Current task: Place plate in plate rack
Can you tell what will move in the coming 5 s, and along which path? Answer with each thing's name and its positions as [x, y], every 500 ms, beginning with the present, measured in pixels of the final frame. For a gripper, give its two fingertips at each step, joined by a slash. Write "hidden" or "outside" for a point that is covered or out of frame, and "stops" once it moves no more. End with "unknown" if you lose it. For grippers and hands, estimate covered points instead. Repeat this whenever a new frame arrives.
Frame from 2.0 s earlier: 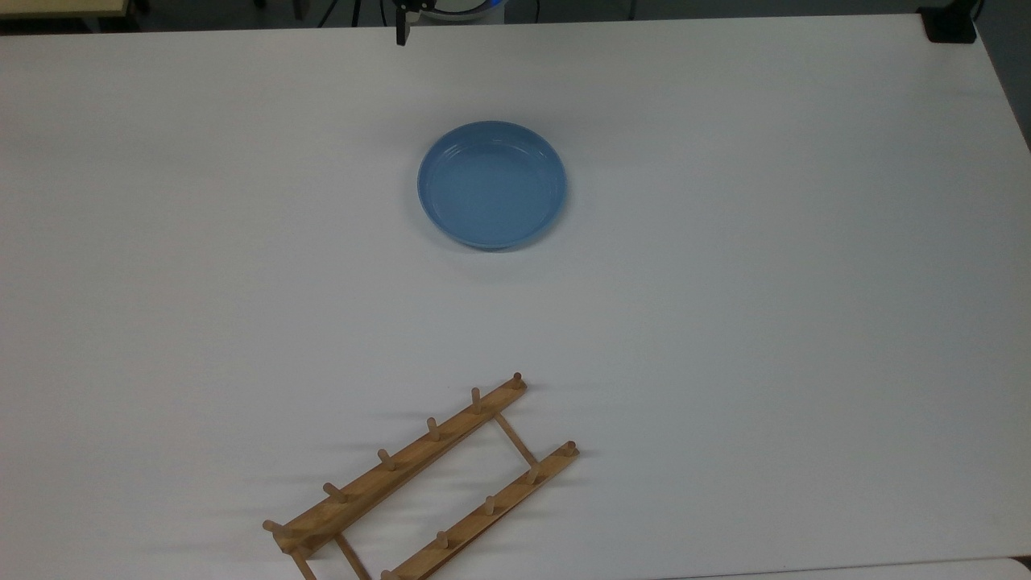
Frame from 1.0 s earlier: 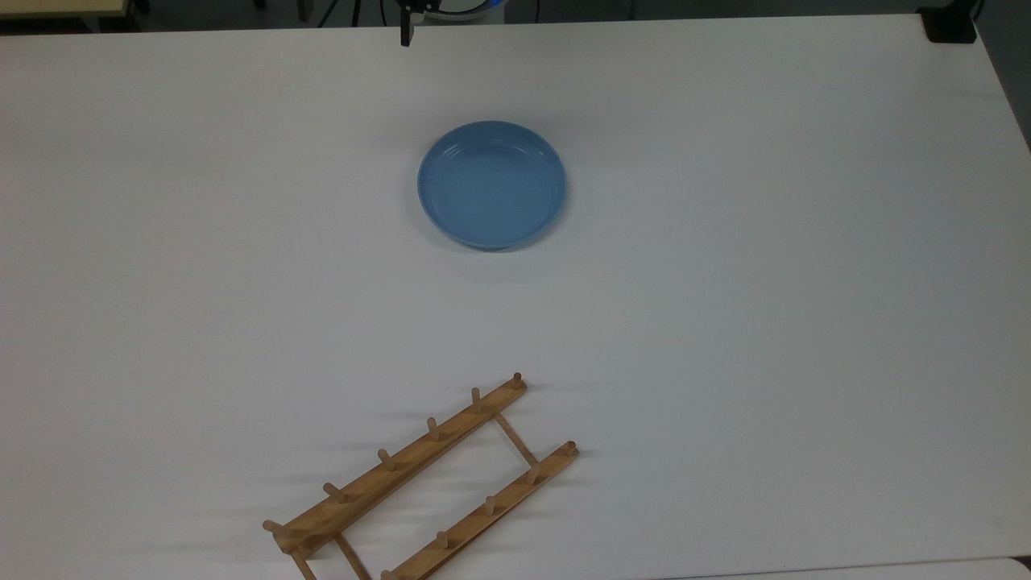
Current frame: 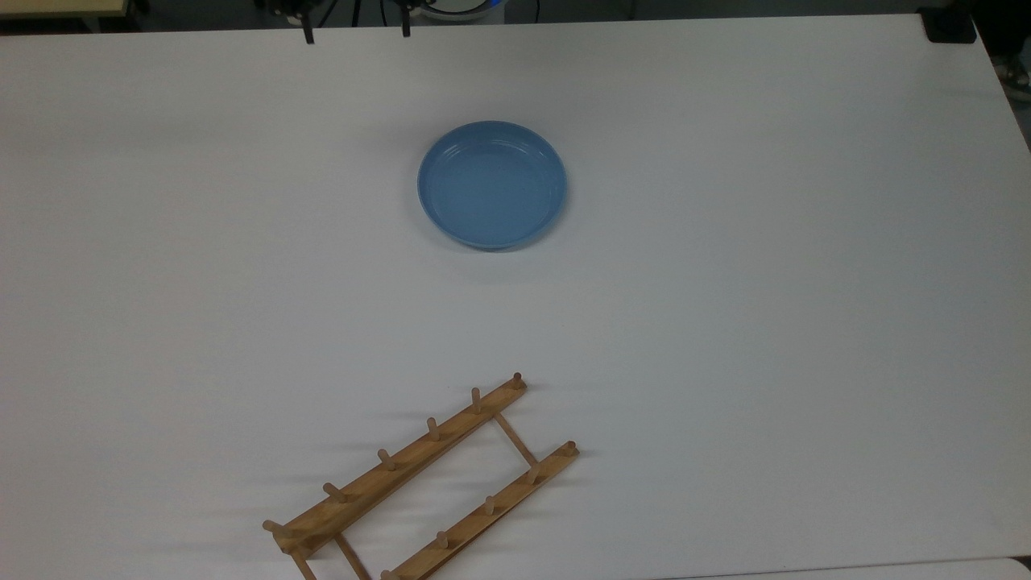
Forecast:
blue plate: [491, 185] [491, 185] [491, 185] [491, 185] [500, 191] [513, 208] [512, 225] [512, 227] [512, 227] [514, 228] [521, 232]
gripper: [313, 38]/[399, 33] [339, 115]/[414, 96] [394, 181]/[460, 166] [407, 205]/[468, 199] [429, 206]/[451, 206] [440, 212]/[450, 212] [427, 215]/[428, 215] [421, 220]/[434, 220] [403, 226]/[455, 225] [417, 233]/[453, 232] [450, 234]/[454, 234]

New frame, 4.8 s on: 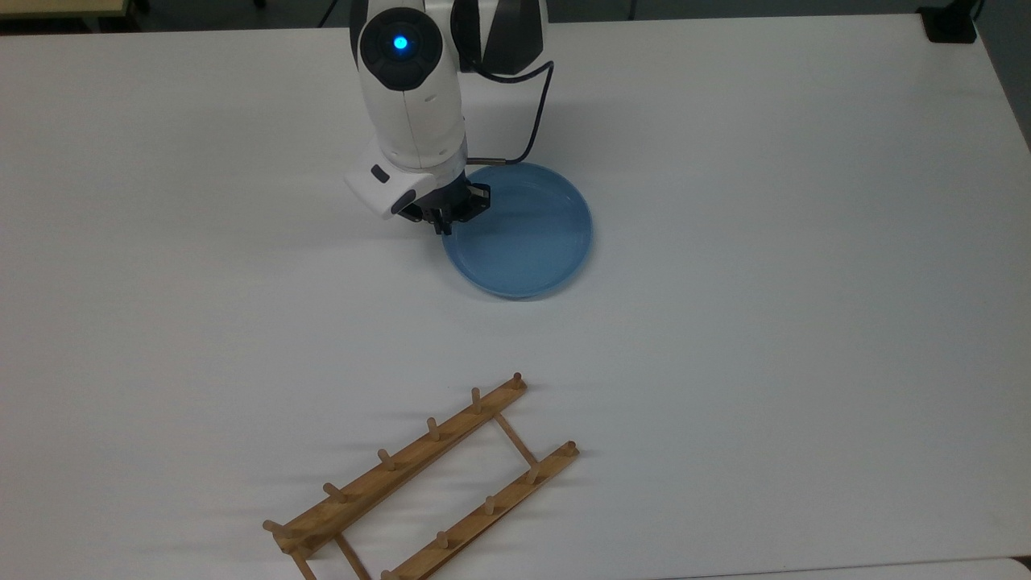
blue plate: [517, 230] [525, 233] [512, 241] [482, 263] [464, 300] [485, 352] [521, 387] [533, 403] [530, 414] [518, 420] [515, 415]
gripper: [442, 234]/[447, 234] [453, 234]/[458, 234] [437, 230]/[441, 230] [412, 236]/[416, 236] [367, 253]/[372, 255] [411, 286]/[416, 288] [448, 312]/[452, 315] [465, 331]/[470, 334] [464, 350]/[469, 352] [459, 356]/[471, 362] [433, 332]/[497, 368]

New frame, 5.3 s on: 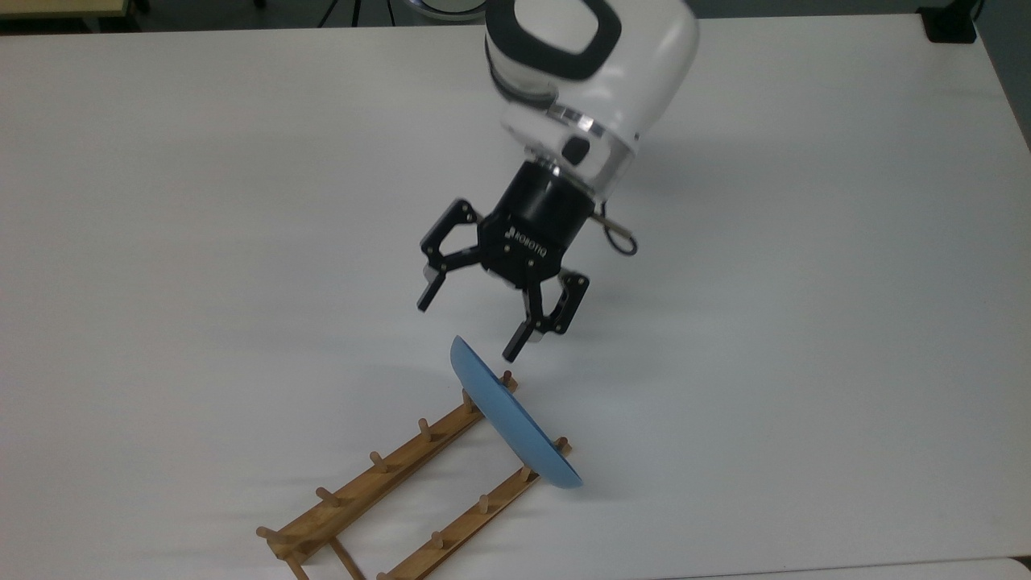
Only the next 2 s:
gripper: [423, 310]/[503, 358] [439, 212]/[523, 260] [469, 34]/[544, 77] outside/[507, 32] [369, 17]/[461, 23]

